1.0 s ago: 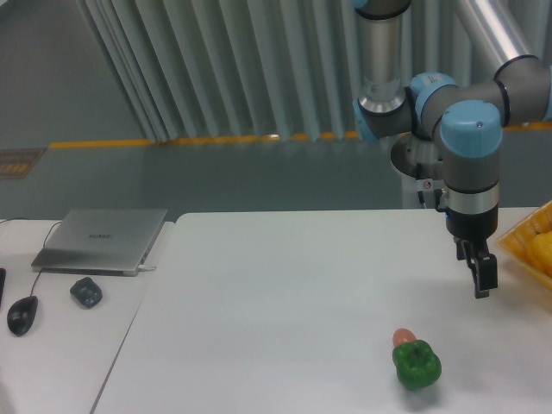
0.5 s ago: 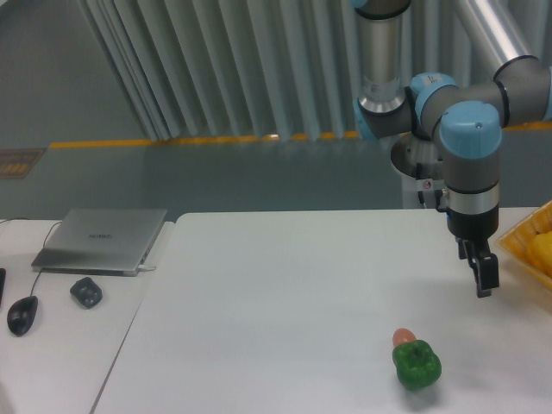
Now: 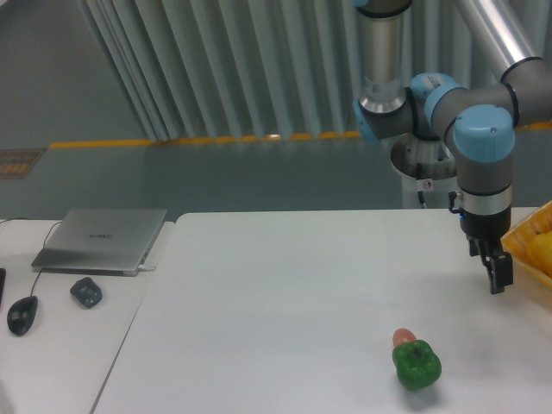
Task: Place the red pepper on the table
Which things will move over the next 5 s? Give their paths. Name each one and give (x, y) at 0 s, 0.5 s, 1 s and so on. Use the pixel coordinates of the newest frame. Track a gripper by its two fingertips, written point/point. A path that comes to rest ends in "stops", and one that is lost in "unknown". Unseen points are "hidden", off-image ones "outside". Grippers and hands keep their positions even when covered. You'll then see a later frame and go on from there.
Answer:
gripper: (497, 288)/(477, 255) (504, 287)/(480, 254) (538, 274)/(517, 240) outside outside outside outside outside outside outside outside

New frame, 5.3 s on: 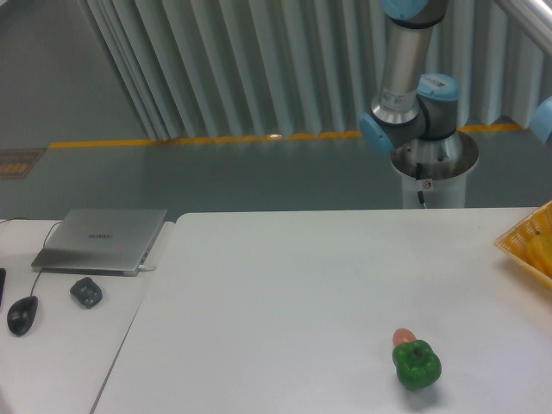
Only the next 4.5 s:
red bell pepper: hidden hidden hidden (534, 239) (508, 257) (474, 286) (453, 296) (447, 306) (448, 319) (449, 331)
gripper: outside outside outside outside/(550, 225) (511, 256)/(500, 250) (478, 290)/(467, 283) (454, 300)/(443, 292) (467, 306)/(428, 279) (463, 309)/(425, 281) (475, 309)/(436, 282)

